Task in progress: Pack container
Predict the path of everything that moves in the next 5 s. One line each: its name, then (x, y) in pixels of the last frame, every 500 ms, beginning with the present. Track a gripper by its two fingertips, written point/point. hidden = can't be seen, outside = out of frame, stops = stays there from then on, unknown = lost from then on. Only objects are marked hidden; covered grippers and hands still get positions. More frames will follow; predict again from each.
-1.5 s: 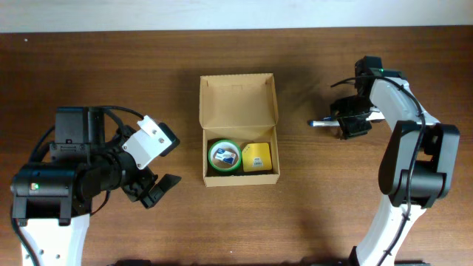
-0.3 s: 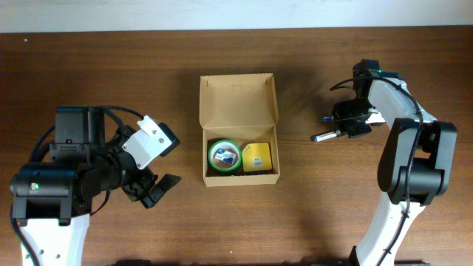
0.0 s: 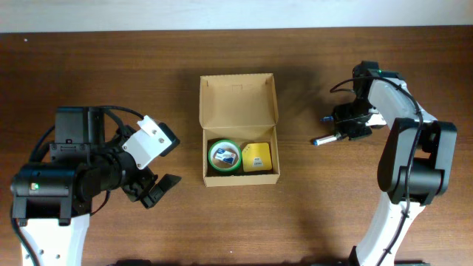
white marker with blue cap: (336, 137) (318, 122) (300, 107) (279, 105) (255, 116) (245, 124) (243, 132) (244, 134) stops
robot's right gripper: (338, 137)/(338, 138) (342, 128)/(342, 128) (318, 91)/(318, 91) (269, 102)/(269, 102) (250, 115)/(250, 115) (239, 125)/(239, 125) (240, 133)/(240, 133) (236, 145)/(237, 126) (238, 147)/(238, 128) (244, 126)/(246, 104) (308, 61)/(333, 51)

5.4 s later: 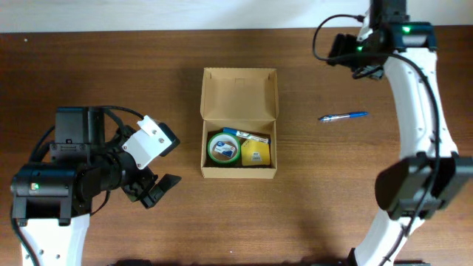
blue ballpoint pen: (343, 116) (343, 116) (343, 116) (343, 116) (343, 114) (342, 110) (338, 99) (322, 77) (271, 90) (253, 134) (250, 150)
robot's right gripper: (326, 59)/(356, 70) (323, 82)/(343, 99) (333, 94)/(345, 114) (331, 104)/(342, 121) (331, 109)/(338, 121) (334, 112)/(335, 113) (334, 111)/(334, 112) (319, 75)/(320, 76) (261, 101)/(262, 100) (250, 146)/(250, 146) (250, 159)/(250, 159)

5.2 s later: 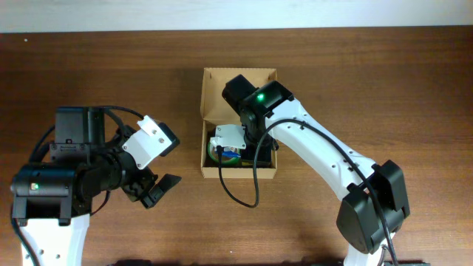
blue ballpoint pen: (248, 156) (247, 155) (245, 154) (245, 158) (246, 162) (246, 166) stops
robot's left gripper: (151, 145)/(179, 179) (151, 145)/(179, 179) (151, 145)/(179, 179) (151, 145)/(179, 179) (151, 145)/(179, 179) (151, 145)/(179, 179) (151, 145)/(179, 179) (141, 140)/(171, 174) (140, 124)/(171, 159) (156, 86)/(188, 116) (172, 82)/(201, 96)
robot's right gripper: (250, 159)/(250, 159) (248, 159)/(248, 159) (245, 156)/(245, 155) (247, 161)/(247, 160) (246, 167)/(247, 153) (238, 141)/(239, 135) (257, 105)/(257, 105) (292, 89)/(292, 89) (302, 86)/(302, 86) stops

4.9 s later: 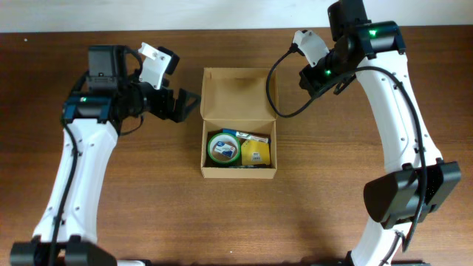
cardboard box with hinged lid: (239, 123) (239, 123) (239, 123) (240, 123) (240, 123) (240, 121) (241, 123) (240, 132) (239, 142) (237, 148) (237, 148)
robot's left gripper: (170, 83)/(199, 99) (184, 72)/(185, 73) (183, 79)/(183, 79) (194, 86)/(194, 86) (213, 88)/(213, 88) (215, 87)/(215, 87) (220, 82)/(220, 82) (219, 68)/(219, 68) (214, 90)/(214, 90) (214, 117)/(214, 117) (194, 119)/(194, 119)
robot's right gripper: (301, 86)/(301, 86) (300, 85)/(300, 85) (298, 92)/(298, 92) (298, 100)/(298, 100) (283, 96)/(283, 96) (272, 101)/(272, 101) (267, 91)/(267, 91) (268, 82)/(268, 82) (268, 110)/(268, 110) (274, 131)/(274, 131) (287, 133)/(287, 133)

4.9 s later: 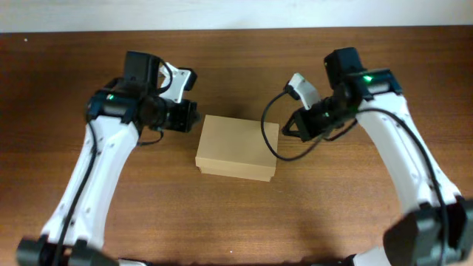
robot's left gripper: (198, 117)/(198, 117) (195, 139)/(195, 139) (207, 150)/(207, 150) (209, 157)/(209, 157) (209, 157)/(209, 157) (203, 148)/(203, 148) (186, 150)/(186, 150) (181, 157)/(181, 157) (196, 156)/(196, 156) (198, 157)/(198, 157) (200, 158)/(200, 158)
robot's right gripper: (284, 132)/(284, 132) (281, 147)/(281, 147) (270, 168)/(270, 168) (269, 172)/(269, 172) (267, 171)/(267, 171) (267, 157)/(267, 157) (282, 137)/(282, 137) (296, 131)/(296, 131) (295, 134)/(295, 134) (285, 132)/(285, 132) (274, 125)/(274, 125)

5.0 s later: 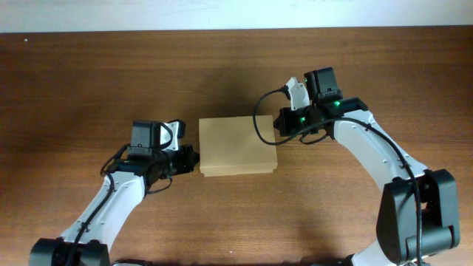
robot's left gripper: (200, 158)/(200, 158) (204, 159)/(204, 159) (196, 154)/(196, 154) (186, 152)/(186, 152) (181, 160)/(181, 160) (171, 180)/(171, 180) (167, 192)/(191, 199) (162, 190)/(198, 202) (151, 188)/(189, 197) (132, 182)/(175, 196) (141, 182)/(180, 194)
robot's right gripper: (274, 125)/(274, 125) (276, 127)/(276, 127) (281, 149)/(281, 149) (279, 157)/(279, 157) (290, 147)/(290, 147) (336, 162)/(336, 162) (344, 210)/(385, 195) stops

